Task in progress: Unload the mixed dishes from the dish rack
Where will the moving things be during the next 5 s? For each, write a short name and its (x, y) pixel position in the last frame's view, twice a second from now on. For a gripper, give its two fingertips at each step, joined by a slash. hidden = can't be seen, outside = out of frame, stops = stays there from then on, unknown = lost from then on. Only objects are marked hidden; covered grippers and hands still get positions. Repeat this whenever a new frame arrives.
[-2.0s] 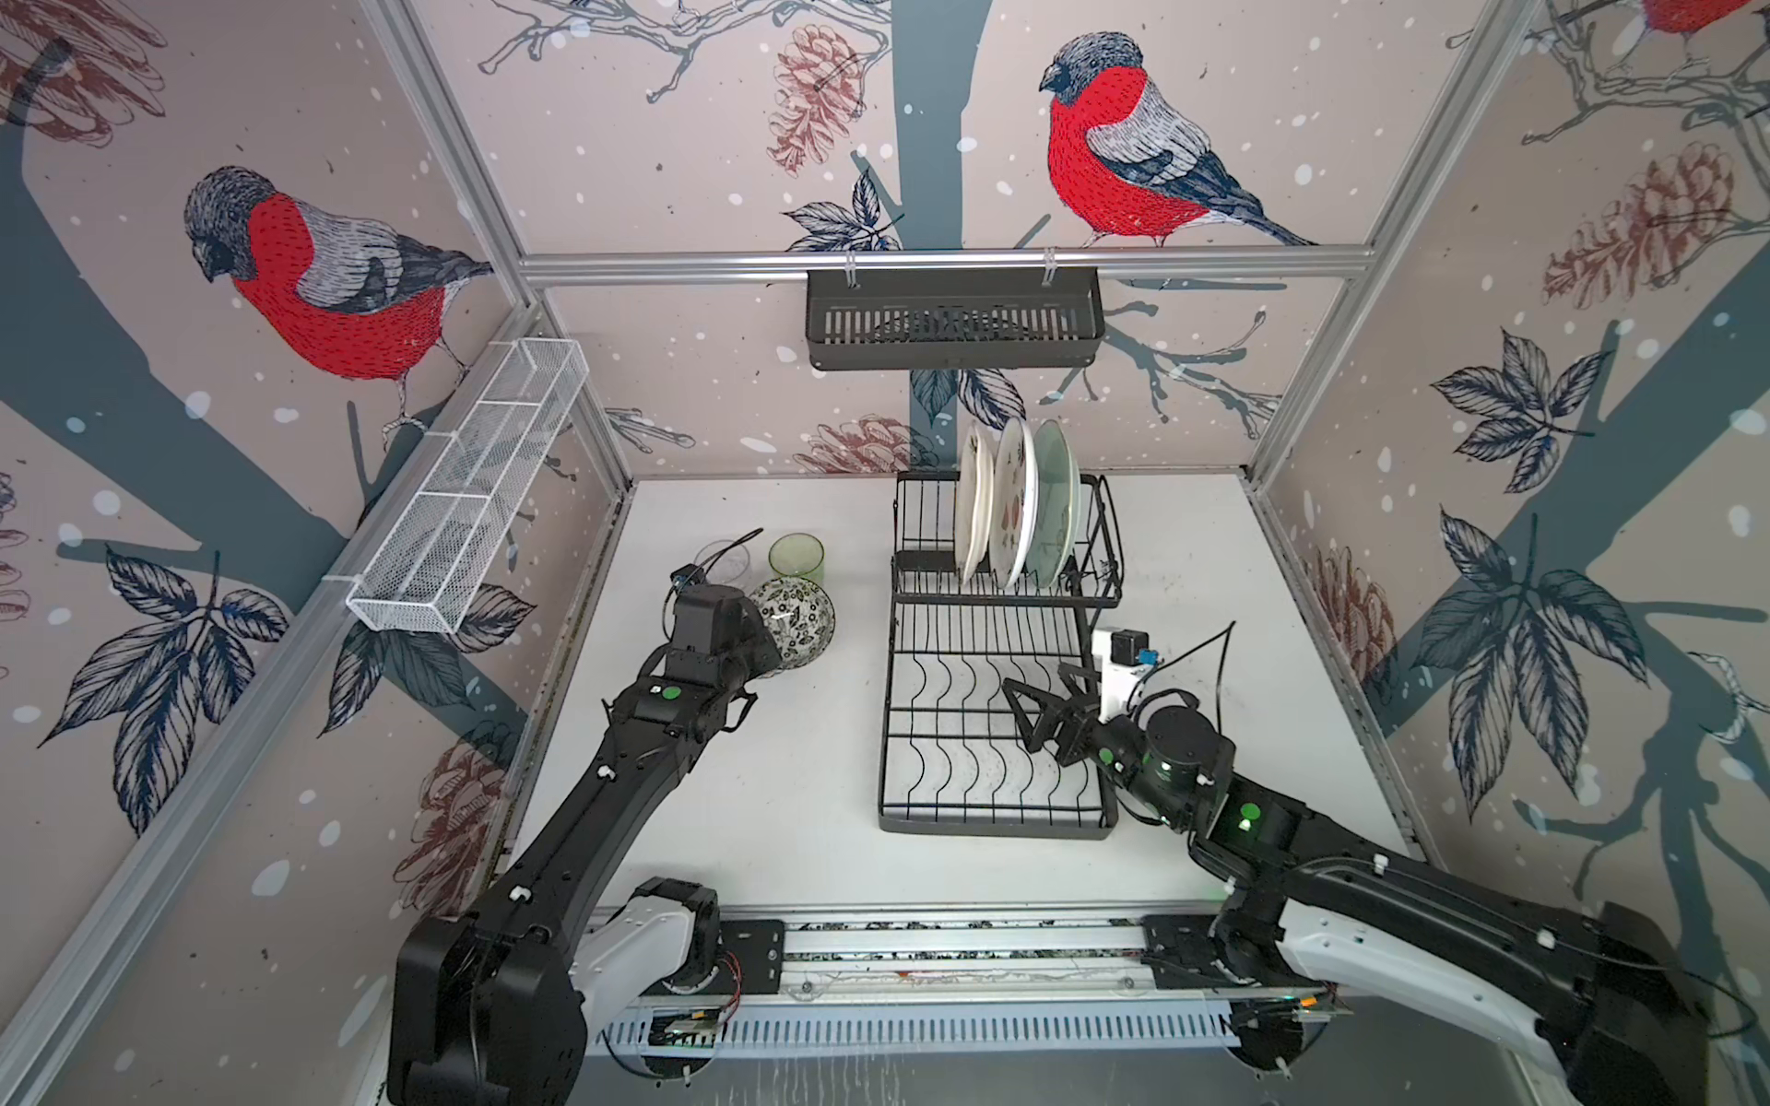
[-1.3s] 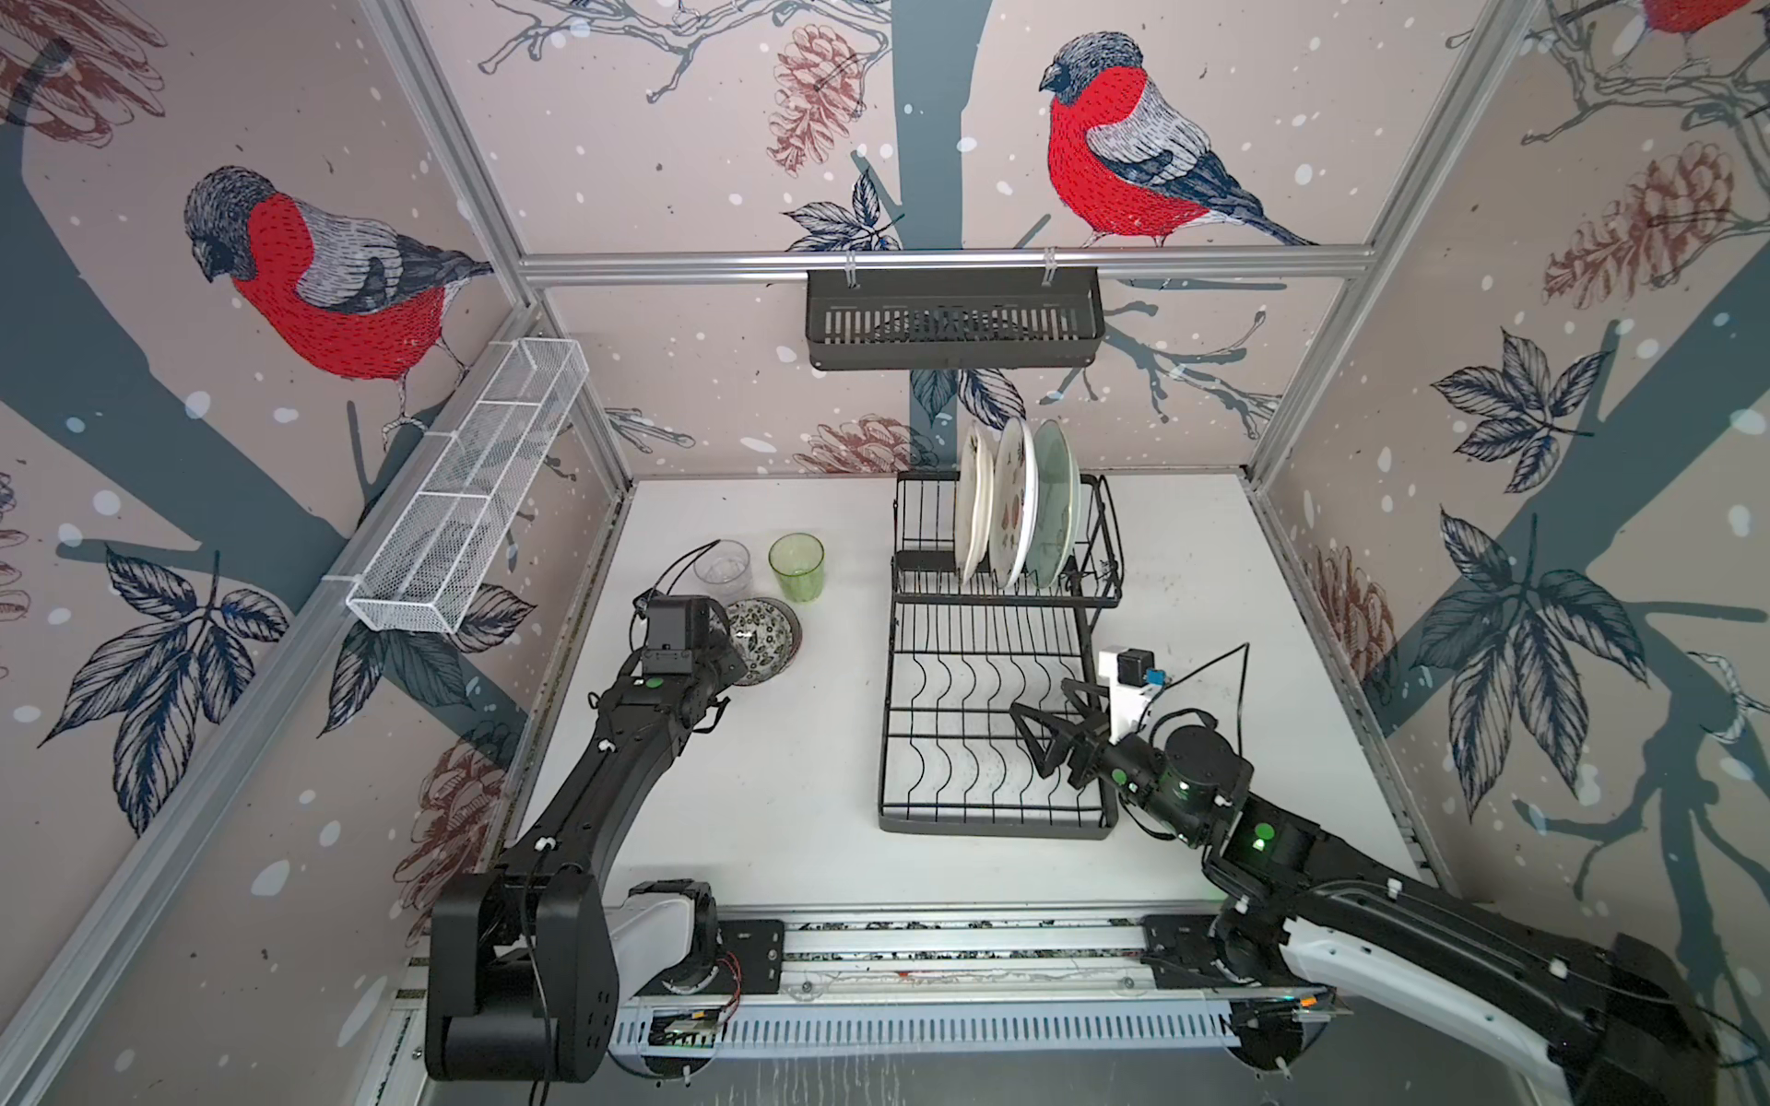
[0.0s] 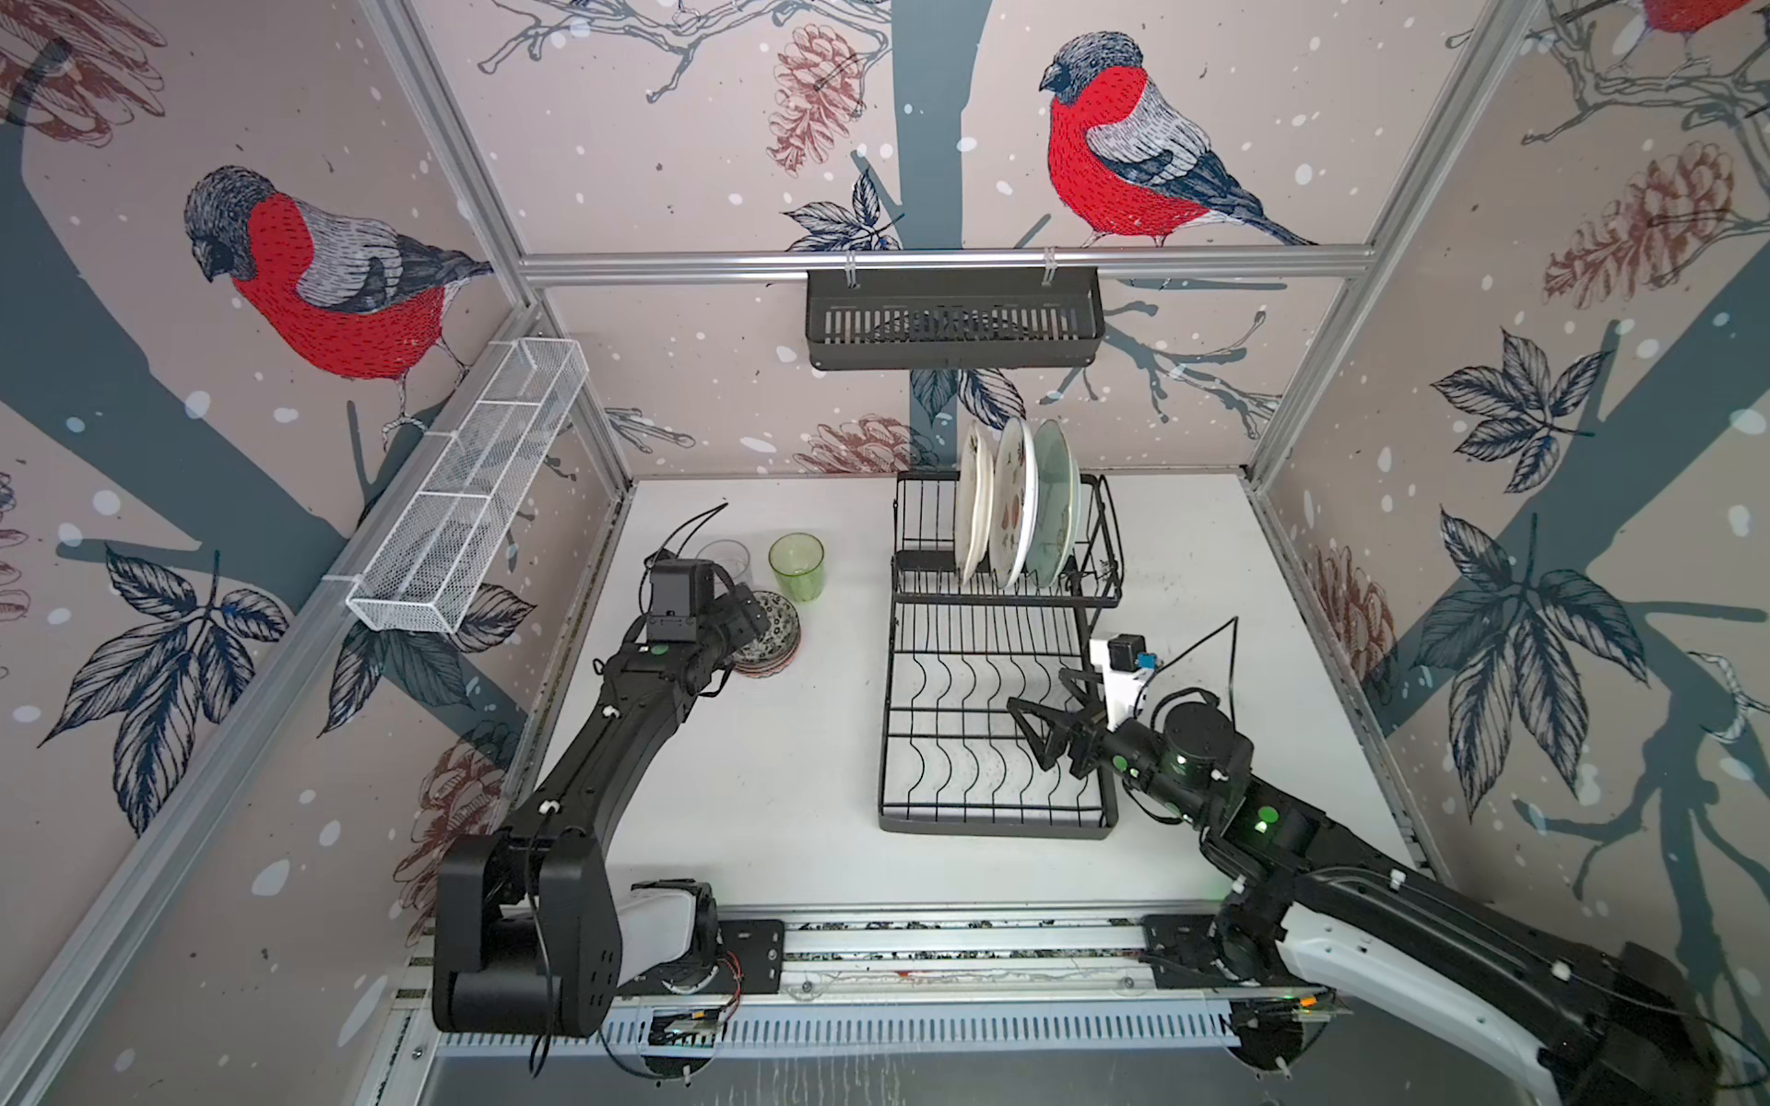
cream floral plate: (973, 503) (973, 503) (973, 503) (973, 503) (973, 503) (973, 503) (973, 498) (960, 489) (968, 478) (971, 464) (967, 453)
left gripper: (725, 592)/(763, 614) (806, 568)/(841, 571) (867, 544)/(919, 550) (923, 539)/(972, 553) (944, 540)/(983, 552) (957, 536)/(993, 545) (965, 536)/(996, 539) (962, 531)/(987, 534) (965, 520)/(987, 523) (969, 509)/(988, 512) (964, 503)/(984, 505)
right gripper: (1007, 700)/(1062, 672) (1024, 706)/(1080, 674) (1040, 684)/(1098, 662) (1036, 663)/(1097, 643) (1033, 654)/(1094, 635) (1037, 650)/(1098, 633) (1045, 650)/(1106, 636) (1048, 655)/(1112, 641) stops

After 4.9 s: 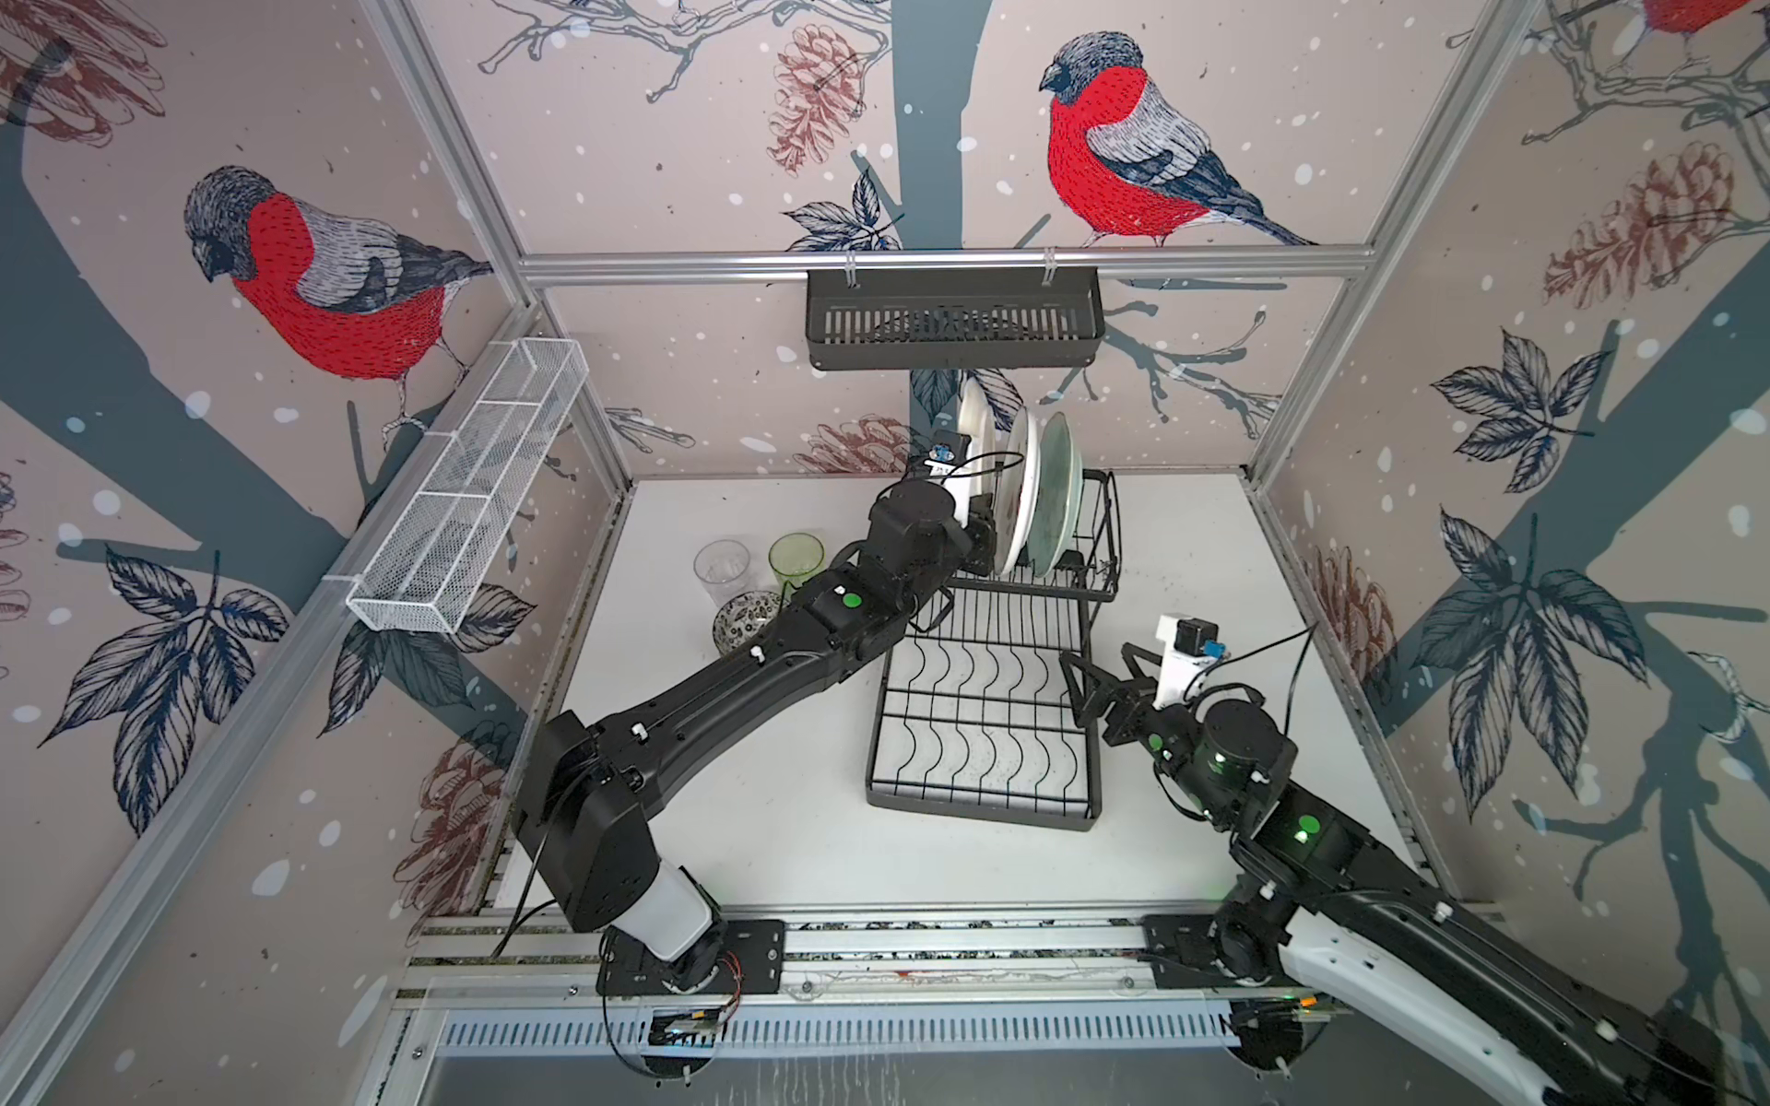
cream floral plate: (973, 456) (949, 442) (898, 468) (879, 521) (909, 574) (904, 625) (913, 654) (933, 683) (957, 695) (984, 700) (1007, 704)
left gripper: (971, 503)/(990, 506) (946, 500)/(965, 503) (895, 528)/(917, 529) (875, 581)/(897, 581) (897, 632)/(919, 635) (888, 678)/(907, 682) (892, 701)/(911, 708) (906, 722)/(923, 732) (930, 731)/(946, 742) (958, 736)/(973, 747) (983, 740)/(997, 751)
right gripper: (1059, 653)/(1123, 644) (1059, 653)/(1123, 644) (1057, 650)/(1123, 640) (1054, 652)/(1119, 645) (1051, 657)/(1113, 656) (1046, 657)/(1106, 660) (1035, 655)/(1091, 664) (1028, 655)/(1077, 664) (1025, 656)/(1068, 667) (1024, 657)/(1062, 671) (1023, 659)/(1055, 675)

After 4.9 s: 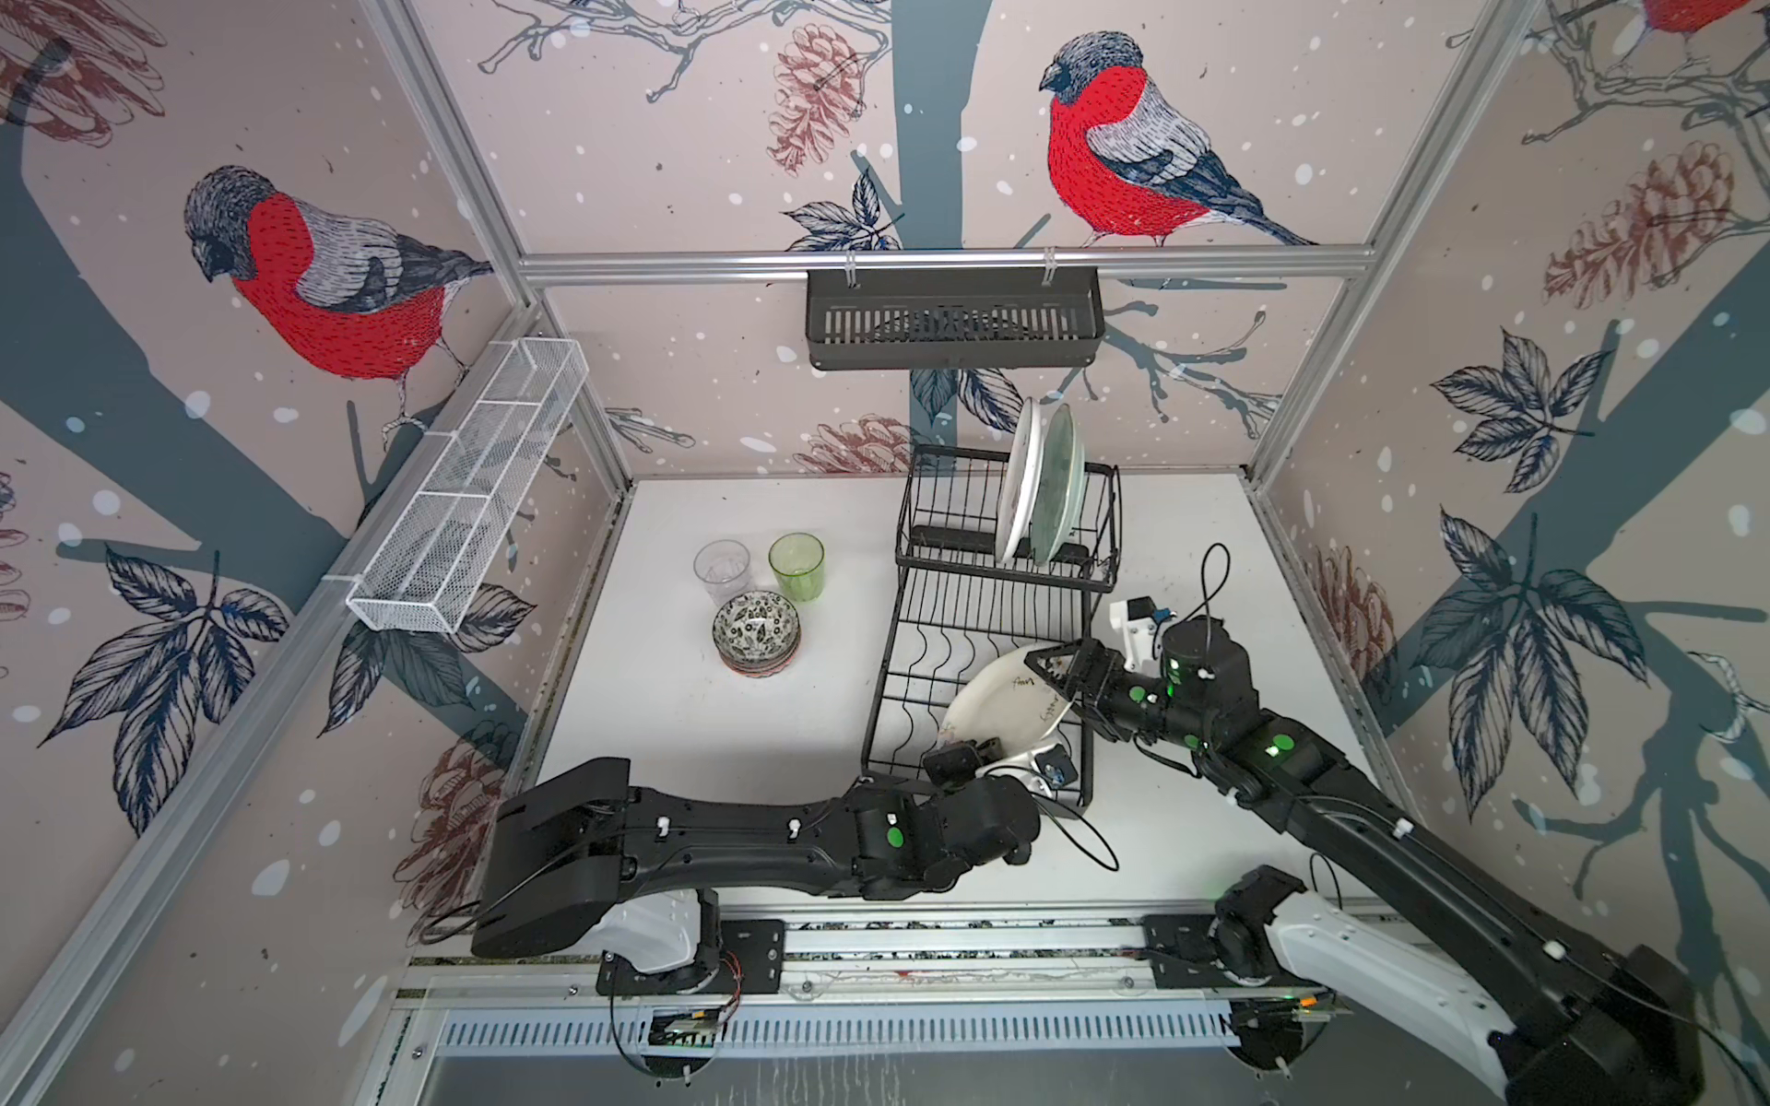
cream floral plate: (1007, 705) (1012, 694) (1009, 694) (1017, 688) (1025, 690) (1039, 691) (1069, 702) (1114, 702) (1164, 680) (1222, 664) (1210, 684)
left gripper: (982, 741)/(996, 752) (993, 733)/(1007, 747) (996, 727)/(1009, 744) (994, 703)/(1033, 750) (974, 694)/(1036, 750) (959, 696)/(1025, 752) (919, 686)/(990, 734) (891, 683)/(962, 733) (880, 680)/(957, 727) stops
right gripper: (1023, 658)/(1057, 675) (1021, 666)/(1048, 680) (1032, 683)/(1048, 691) (1041, 685)/(1056, 693) (1050, 690)/(1063, 698) (1062, 693)/(1076, 702) (1091, 705)/(1105, 713) (1134, 708)/(1145, 719) (1181, 691)/(1195, 702) (1236, 677)/(1250, 689) (1226, 696)/(1246, 693)

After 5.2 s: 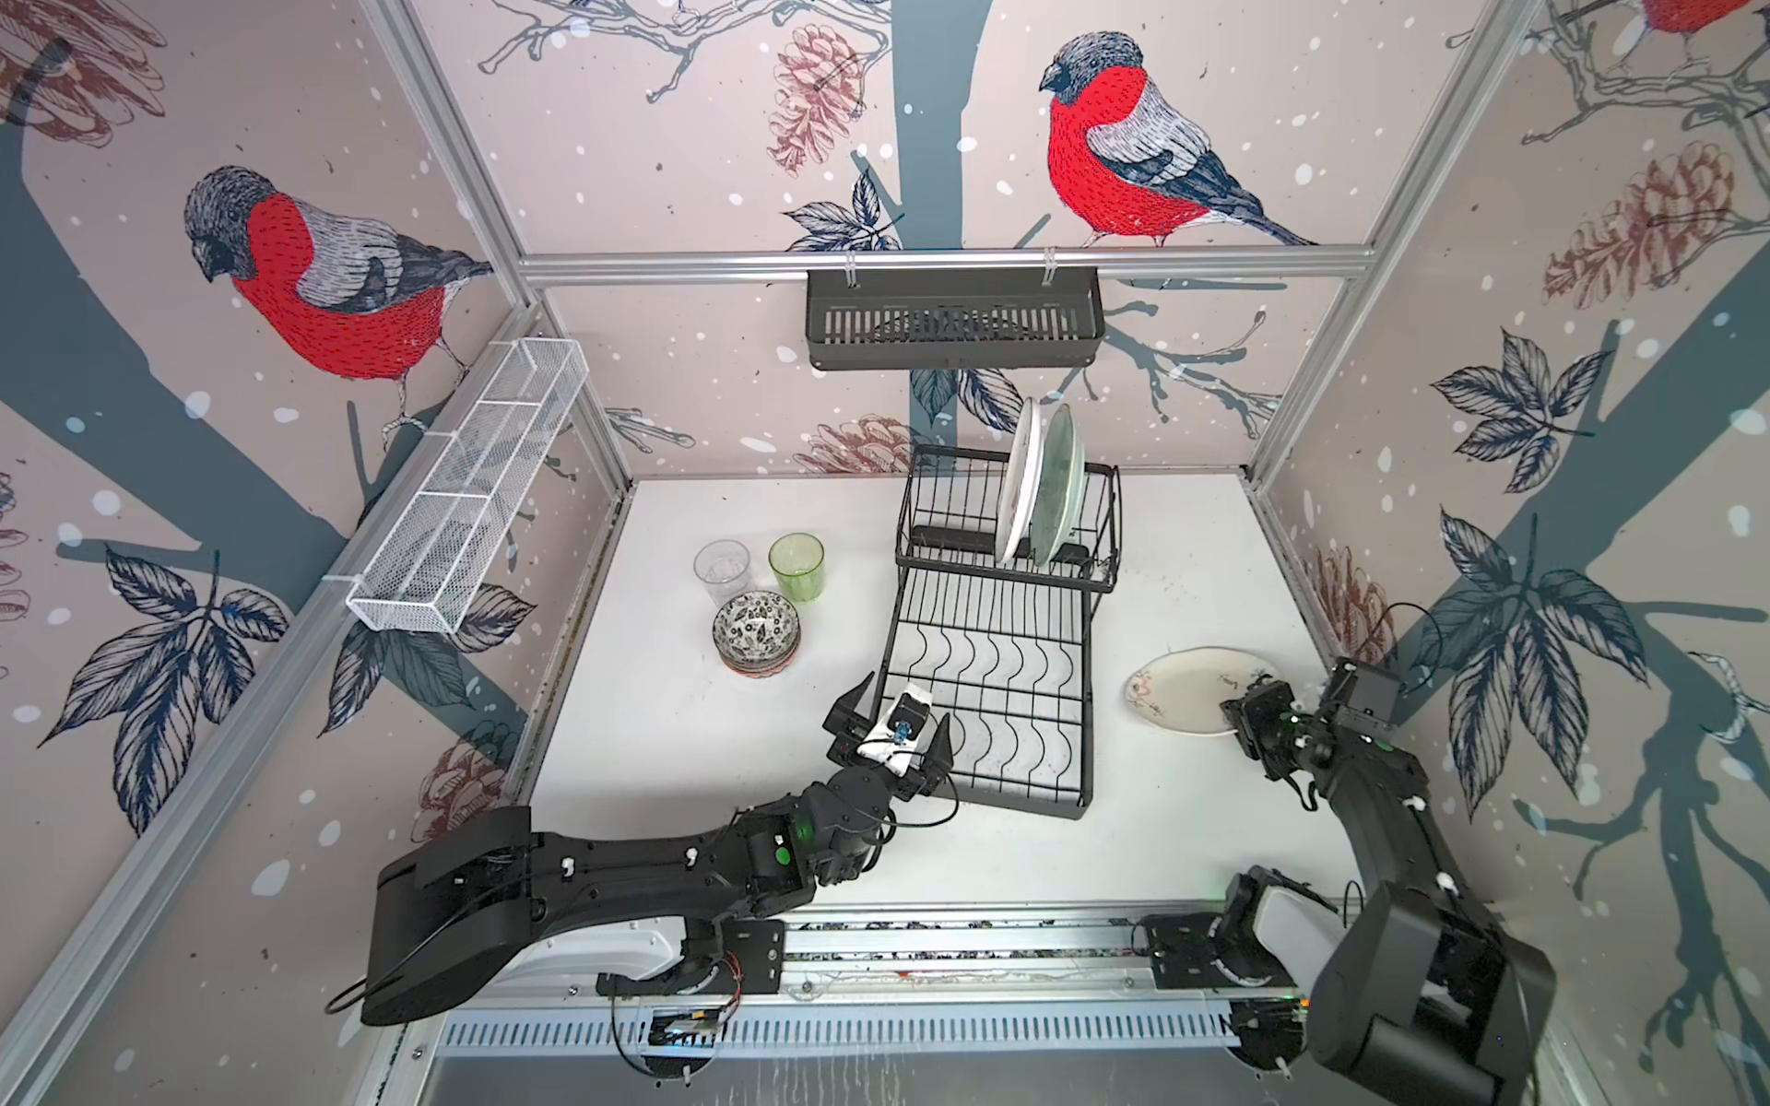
left gripper: (871, 672)/(949, 719) (871, 672)/(949, 719) (871, 672)/(949, 719) (869, 669)/(947, 713) (890, 645)/(975, 687) (948, 585)/(1030, 612) (990, 547)/(1040, 556) (1002, 536)/(1033, 543) (1004, 518)/(1028, 524) (1004, 507)/(1026, 513) (1004, 502)/(1024, 508)
right gripper: (1222, 702)/(1244, 694) (1217, 708)/(1242, 700) (1220, 705)/(1261, 686) (1187, 679)/(1225, 648) (1160, 654)/(1198, 630) (1131, 621)/(1175, 618) (1127, 626)/(1174, 627) stops

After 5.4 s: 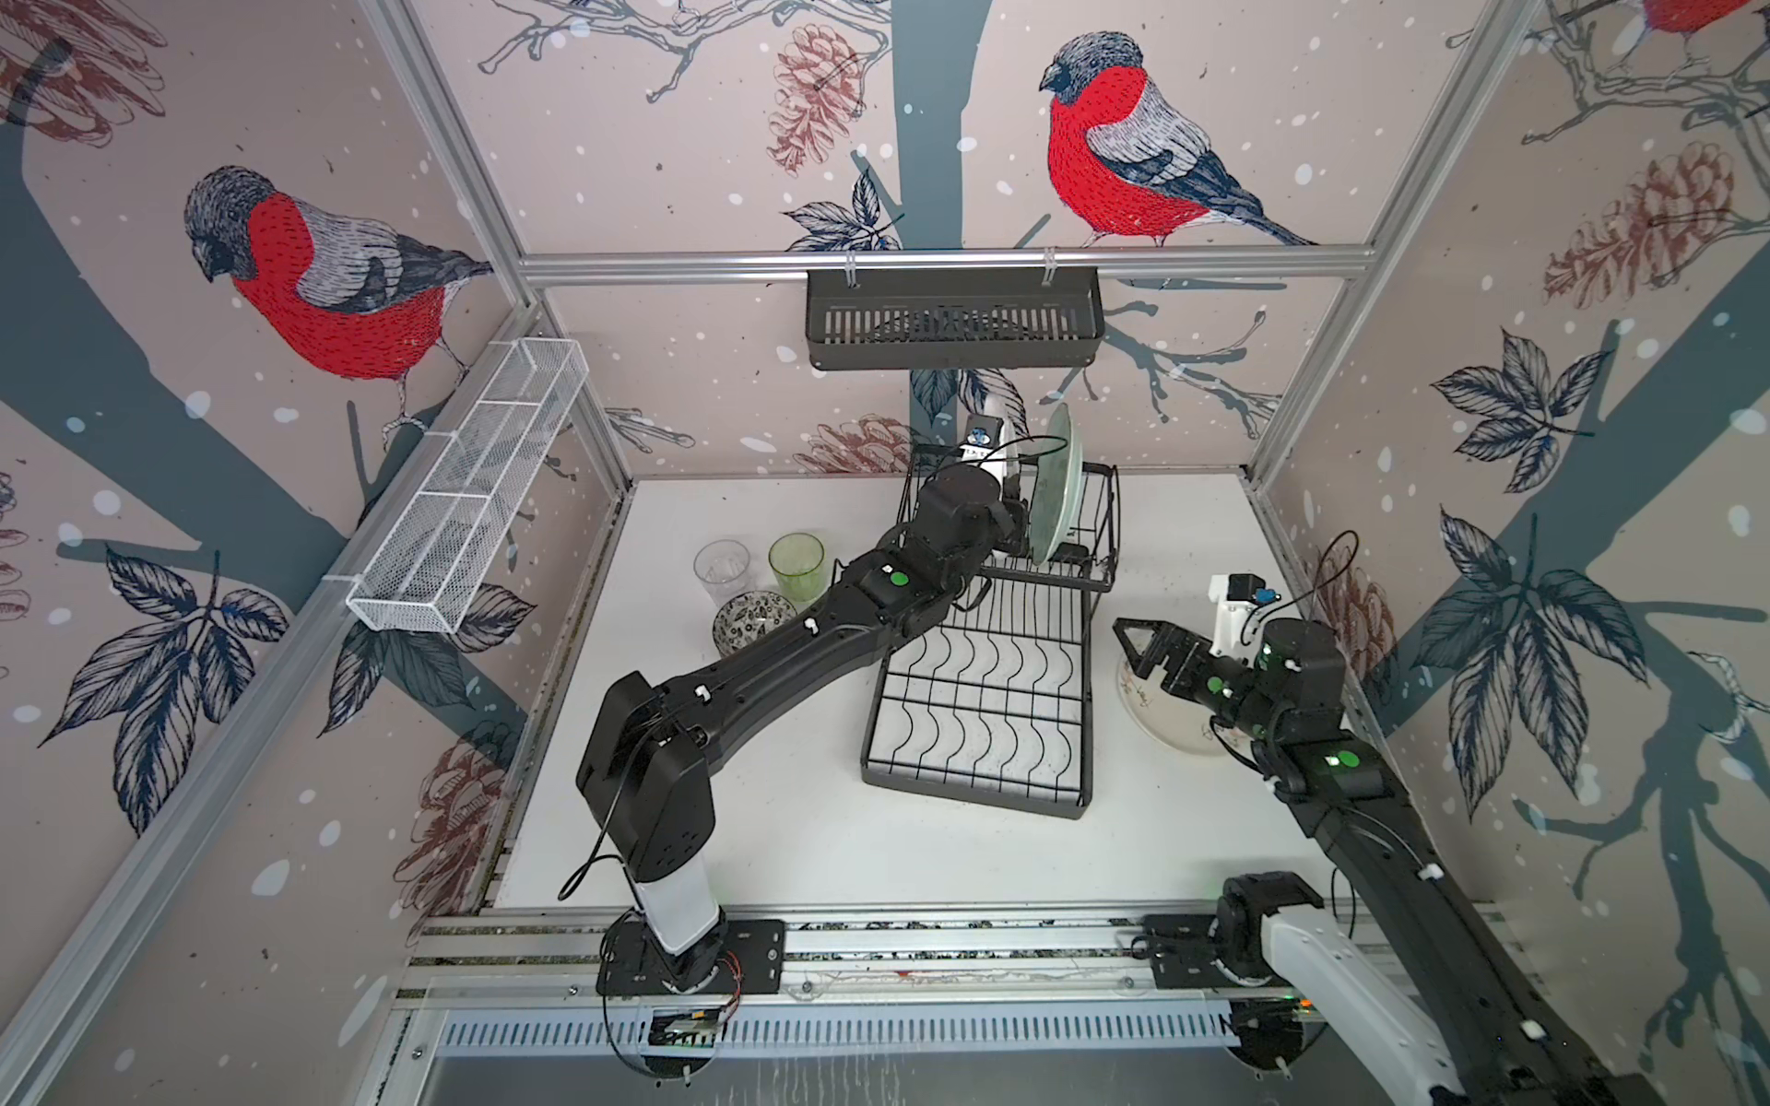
white plate with red pattern: (1004, 478) (1006, 478) (1009, 472) (1014, 466) (1011, 455) (1005, 442) (997, 434) (977, 449) (957, 464) (949, 516) (966, 584)
black wire dish rack: (993, 630) (993, 630) (984, 624) (982, 620) (980, 613) (978, 604) stops
left gripper: (1004, 498)/(1023, 503) (1009, 495)/(1029, 501) (1012, 490)/(1031, 496) (1017, 485)/(1036, 491) (1013, 474)/(1032, 480) (1006, 461)/(1026, 467) (997, 456)/(1016, 462) (974, 483)/(994, 488) (952, 509)/(971, 515) (935, 557)/(954, 563) (945, 616)/(960, 626)

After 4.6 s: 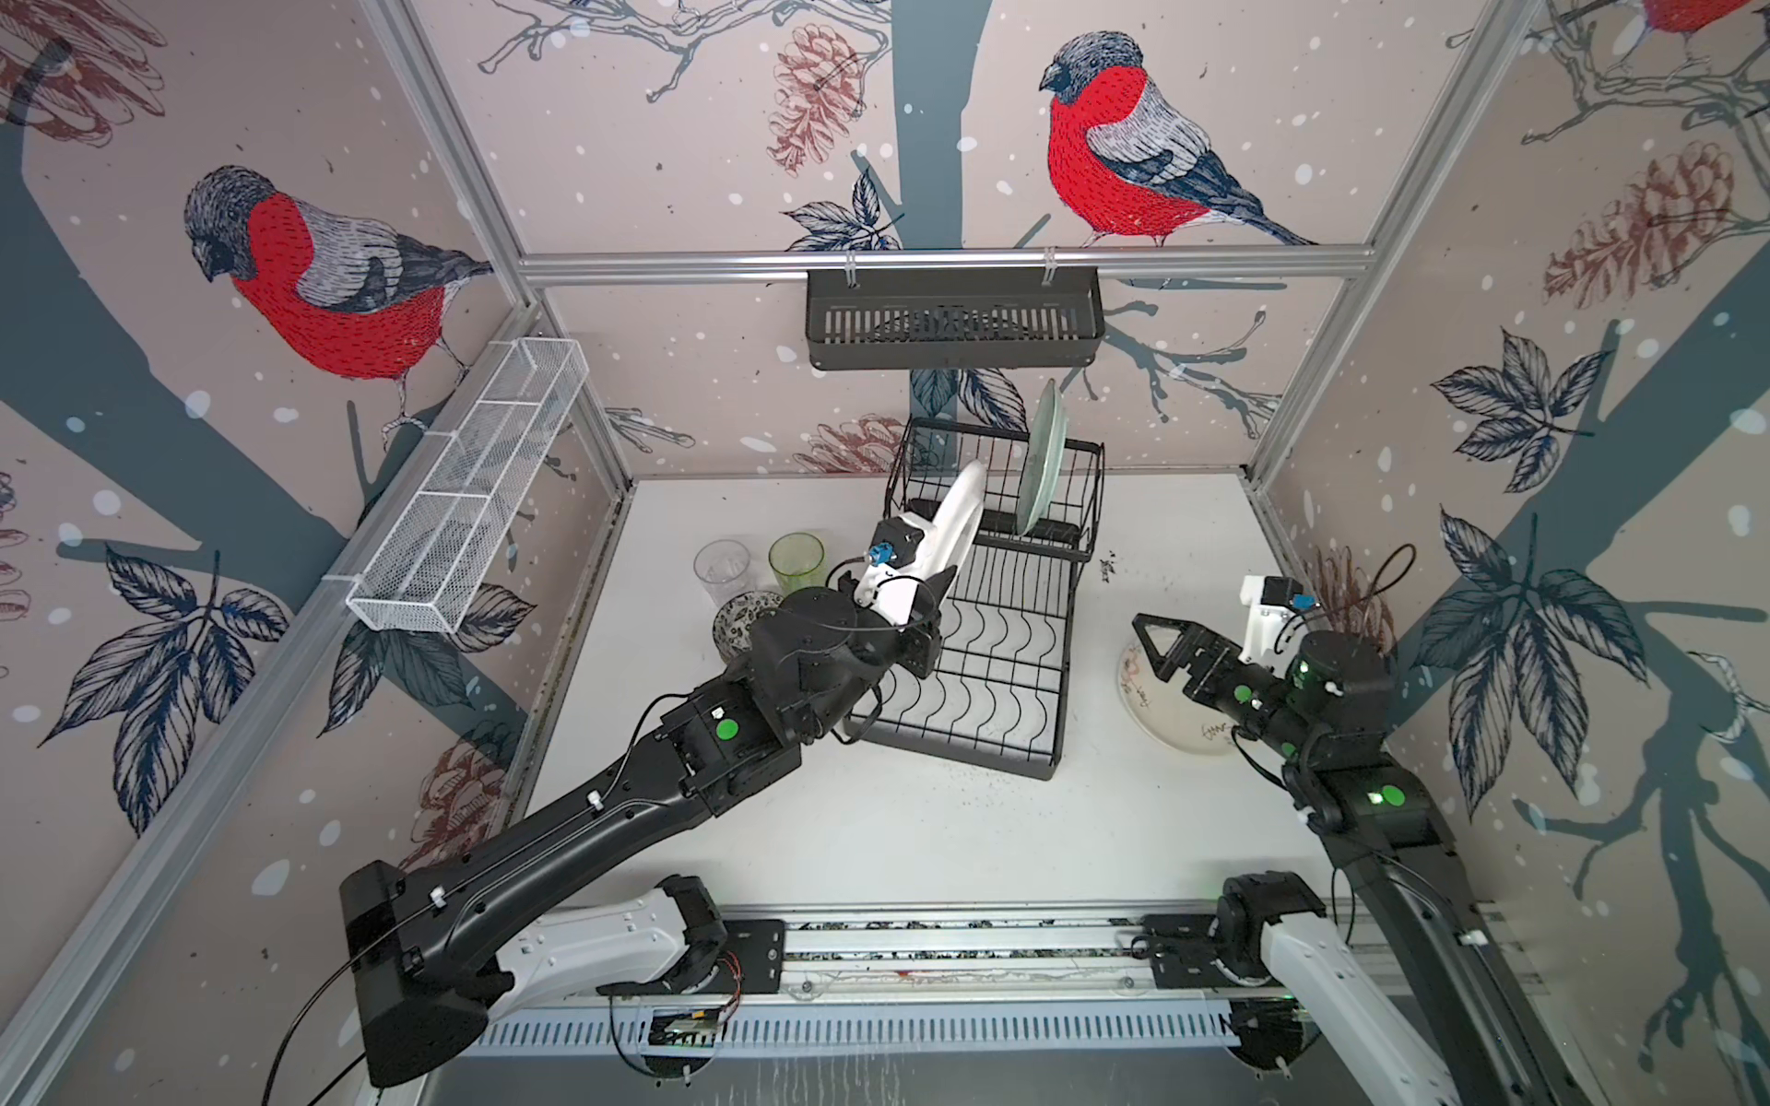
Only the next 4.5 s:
white plate with red pattern: (949, 531) (971, 597) (968, 633) (996, 656) (1012, 660) (1015, 666) (1016, 674) (1020, 672) stops
left gripper: (932, 570)/(951, 575) (949, 628)/(962, 639) (943, 661)/(960, 672) (966, 679)/(980, 693) (981, 682)/(995, 696) (986, 685)/(1000, 699) (987, 692)/(1001, 706) stops
right gripper: (1134, 617)/(1181, 622) (1126, 622)/(1173, 628) (1120, 619)/(1167, 622) (1109, 615)/(1156, 615) (1089, 604)/(1136, 603) (1063, 610)/(1107, 605) (1040, 624)/(1080, 617) (1041, 630)/(1075, 629) (1048, 639)/(1074, 646) (1059, 653)/(1076, 661)

